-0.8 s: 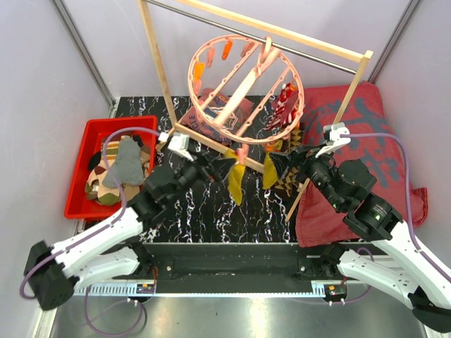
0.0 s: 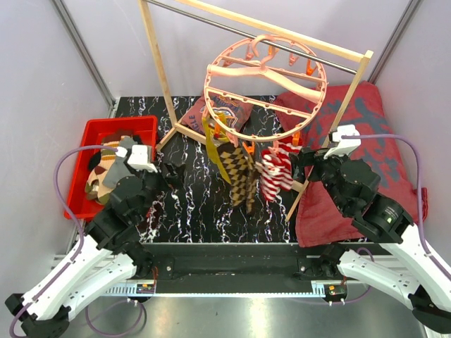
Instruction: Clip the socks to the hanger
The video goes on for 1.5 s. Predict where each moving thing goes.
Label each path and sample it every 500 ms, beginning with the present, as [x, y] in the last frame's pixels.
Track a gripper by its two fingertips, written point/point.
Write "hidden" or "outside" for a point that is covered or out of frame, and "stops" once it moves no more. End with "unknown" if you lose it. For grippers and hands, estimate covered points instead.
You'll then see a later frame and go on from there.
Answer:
yellow sock: [211, 140] [211, 132] [213, 143] [211, 150]
yellow sock: [221, 156] [217, 143] [222, 154] [227, 163]
brown argyle sock: [235, 173] [224, 166] [233, 168] [241, 169]
brown argyle sock: [249, 180] [242, 174] [254, 173] [260, 171]
red and white striped sock: [271, 174] [262, 167] [277, 166] [282, 159]
red and white striped sock: [285, 164] [283, 163] [296, 156] [298, 145]
robot's left gripper: [158, 162]/[184, 163] [116, 167]/[145, 163] [97, 176]/[125, 169] [93, 180]/[122, 172]
robot's right gripper: [290, 152]/[319, 148] [311, 149]/[343, 151] [313, 149]/[345, 151] [316, 146]/[348, 149]

